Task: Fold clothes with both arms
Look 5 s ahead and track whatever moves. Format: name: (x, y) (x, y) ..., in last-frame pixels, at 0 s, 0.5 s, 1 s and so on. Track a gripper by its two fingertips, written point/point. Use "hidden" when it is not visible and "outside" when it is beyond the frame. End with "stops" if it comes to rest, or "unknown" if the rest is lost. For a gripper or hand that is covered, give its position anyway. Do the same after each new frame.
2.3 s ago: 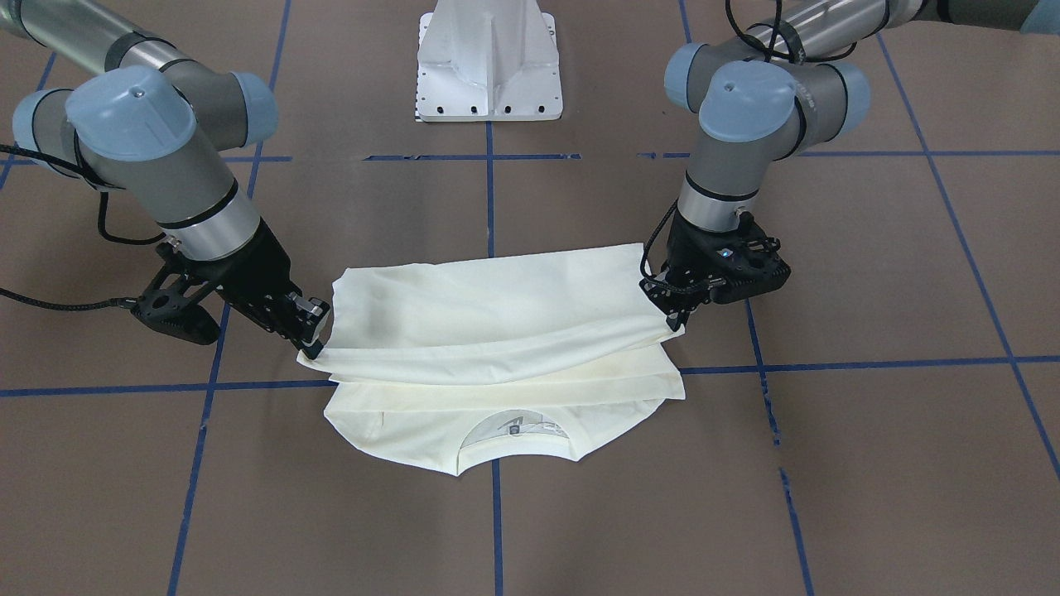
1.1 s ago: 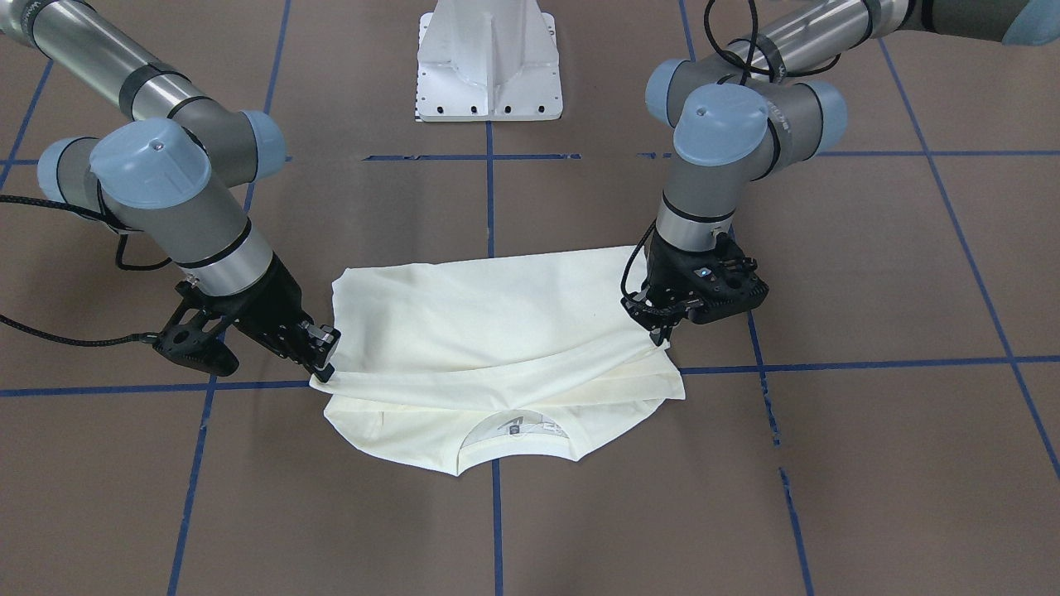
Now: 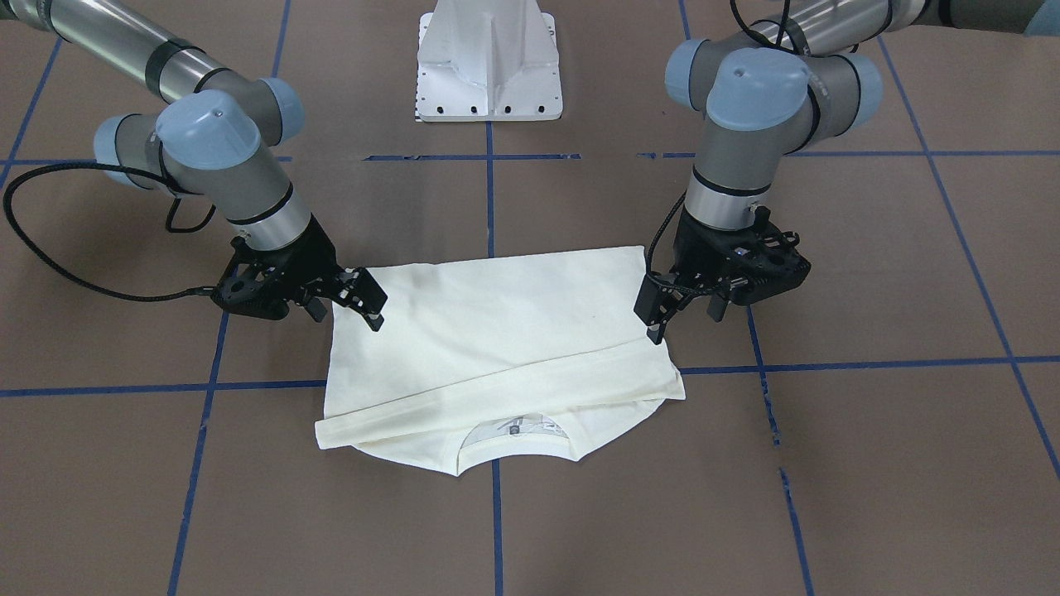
white T-shirt: (499, 353) (499, 353) (499, 353) (498, 352) (496, 351) (487, 338) (444, 276) (401, 214) stops
robot's left gripper: (711, 319)/(656, 339) (715, 302)/(659, 321) (716, 292)/(659, 311) (717, 292)/(660, 311) (716, 291)/(659, 309) (713, 290)/(656, 308) (710, 287)/(652, 305) (697, 281)/(640, 298) (649, 251)/(596, 266) (576, 192)/(535, 208) (567, 179)/(530, 197)
robot's right gripper: (377, 328)/(325, 320) (365, 302)/(316, 295) (368, 296)/(324, 290) (368, 292)/(332, 288) (360, 290)/(342, 288) (344, 272)/(343, 272) (327, 167)/(326, 167) (342, 85)/(341, 85) (355, 78)/(333, 79) (359, 93)/(314, 99) (361, 101)/(317, 108)

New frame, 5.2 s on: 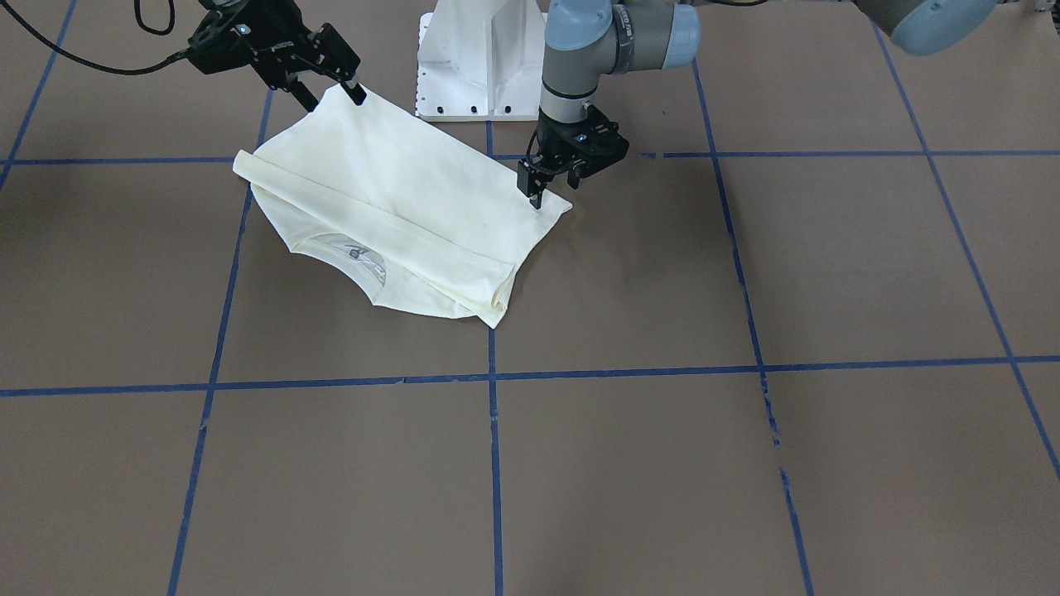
white T-shirt: (396, 210) (396, 210) (396, 210) (429, 241) (465, 276) (483, 299) (501, 322) stops
robot's left gripper: (571, 188)/(536, 205) (571, 200)/(548, 212) (559, 207)/(558, 208) (587, 257)/(586, 258) (604, 359)/(603, 359) (608, 440)/(607, 440) (618, 459)/(601, 464) (654, 397)/(596, 405) (687, 276)/(624, 275) (689, 221)/(625, 217) (683, 217)/(619, 212)
robot's right gripper: (362, 104)/(317, 110) (362, 106)/(317, 112) (361, 108)/(316, 114) (361, 108)/(317, 114) (362, 109)/(318, 115) (367, 120)/(323, 125) (379, 131)/(334, 136) (397, 166)/(347, 168) (449, 197)/(392, 196) (473, 204)/(418, 206) (480, 189)/(426, 196)

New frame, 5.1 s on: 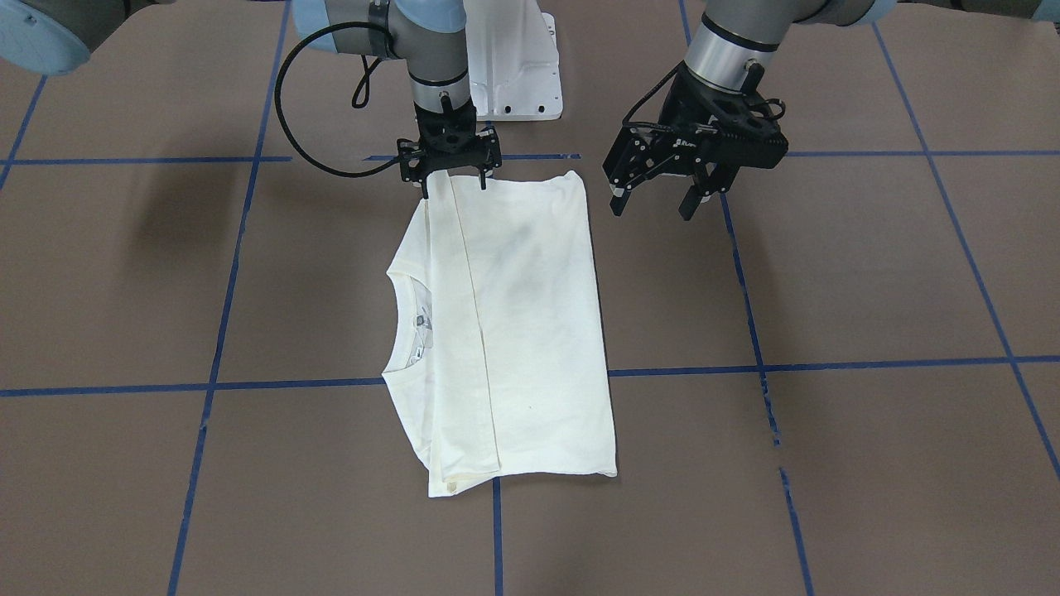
robot's right gripper: (480, 187)/(427, 196) (469, 175)/(429, 187) (458, 172)/(426, 182) (449, 174)/(428, 180) (444, 176)/(437, 178) (443, 177)/(442, 177) (429, 179)/(428, 179) (384, 183)/(384, 183) (371, 180)/(366, 181) (405, 214)/(363, 223) (436, 262)/(378, 274)

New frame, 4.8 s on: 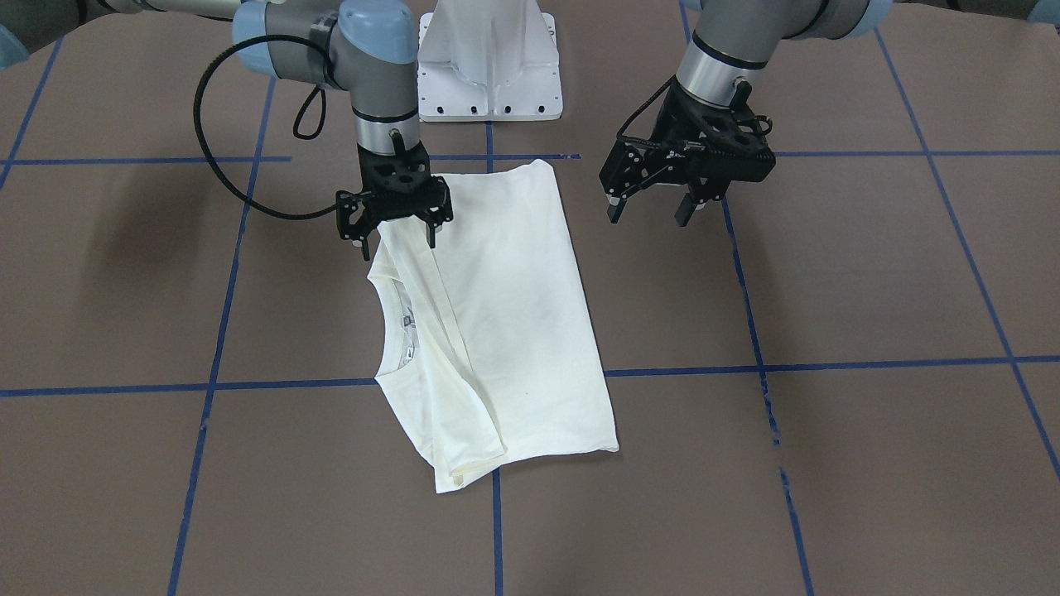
robot's right gripper: (429, 247)/(370, 259) (440, 256)/(384, 270) (426, 238)/(372, 250) (428, 227)/(375, 237) (422, 226)/(370, 236) (412, 233)/(358, 241) (400, 238)/(346, 246) (395, 244)/(340, 251) (343, 261)/(283, 269) (367, 269)/(304, 281) (430, 309)/(370, 326)

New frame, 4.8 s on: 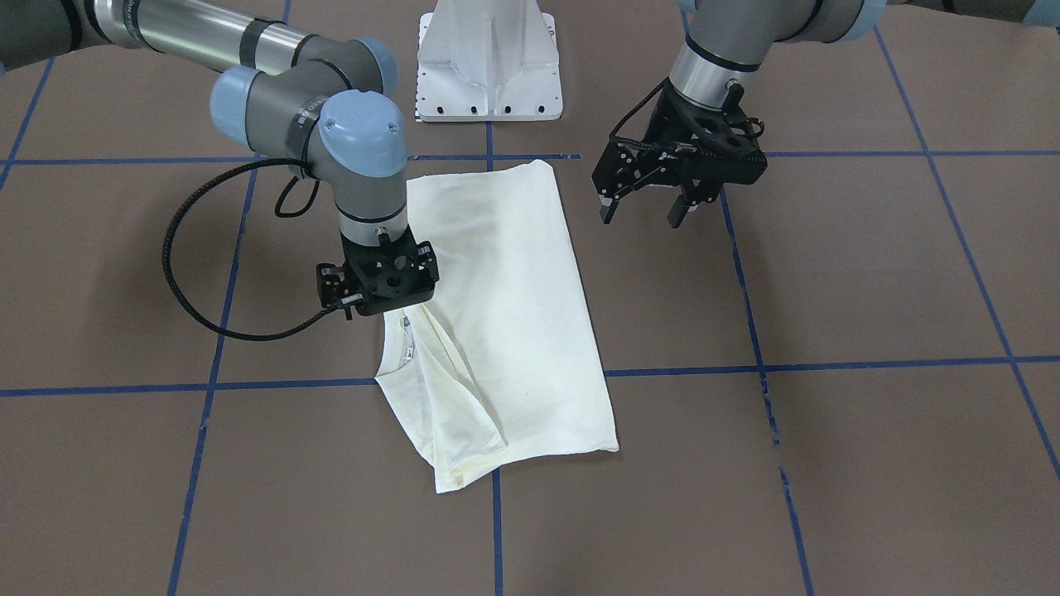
robot's left gripper: (670, 224)/(607, 219) (671, 225)/(609, 220) (672, 225)/(609, 220) (671, 225)/(609, 220) (671, 225)/(609, 220) (670, 225)/(608, 221) (670, 226)/(607, 222) (669, 226)/(607, 222) (670, 226)/(607, 221) (704, 236)/(640, 229) (730, 240)/(666, 233)
robot's right gripper: (412, 298)/(351, 314) (441, 316)/(382, 333) (441, 314)/(385, 330) (433, 316)/(377, 330) (425, 320)/(368, 334) (412, 327)/(354, 340) (357, 345)/(295, 358) (360, 351)/(294, 367) (429, 379)/(362, 396) (480, 398)/(418, 415) (500, 398)/(456, 413)

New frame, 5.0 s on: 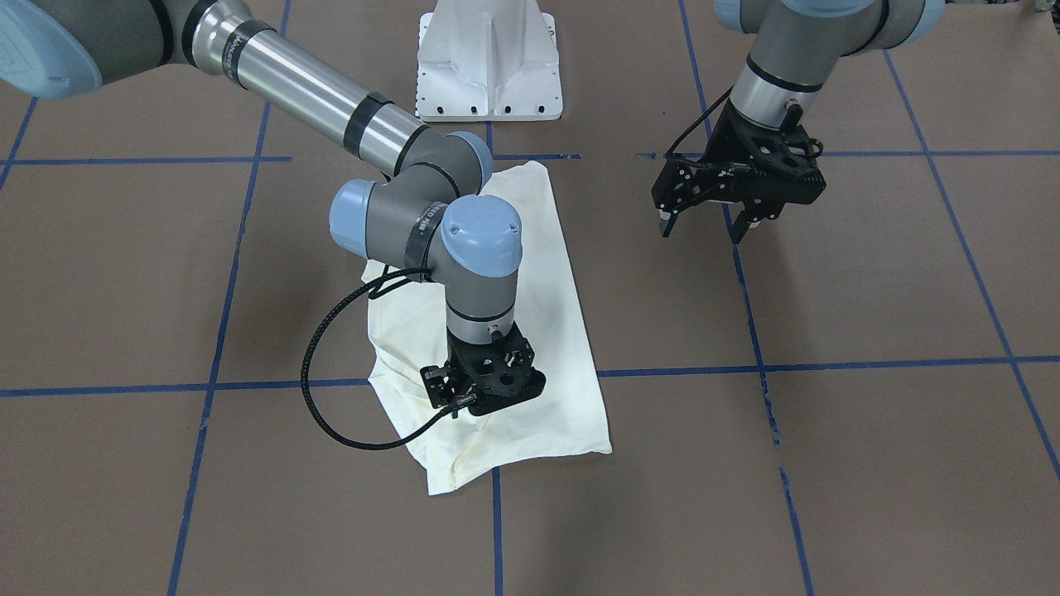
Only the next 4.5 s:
white T-shirt: (477, 323) (477, 323) (477, 323) (477, 323) (477, 323) (477, 323) (473, 326) (467, 331) (460, 337) (459, 338)
robot's left gripper: (730, 240)/(666, 233) (731, 240)/(667, 233) (731, 240)/(667, 234) (731, 240)/(667, 234) (730, 240)/(666, 233) (729, 240)/(664, 233) (725, 239)/(661, 232) (719, 236)/(656, 230) (705, 230)/(642, 224) (631, 194)/(578, 195)
robot's right gripper: (499, 397)/(454, 412) (491, 412)/(477, 417) (487, 418)/(477, 421) (501, 412)/(468, 423) (493, 414)/(471, 421) (477, 424)/(477, 424) (408, 460)/(407, 460) (325, 484)/(322, 485) (355, 472)/(313, 492) (402, 417)/(332, 443)

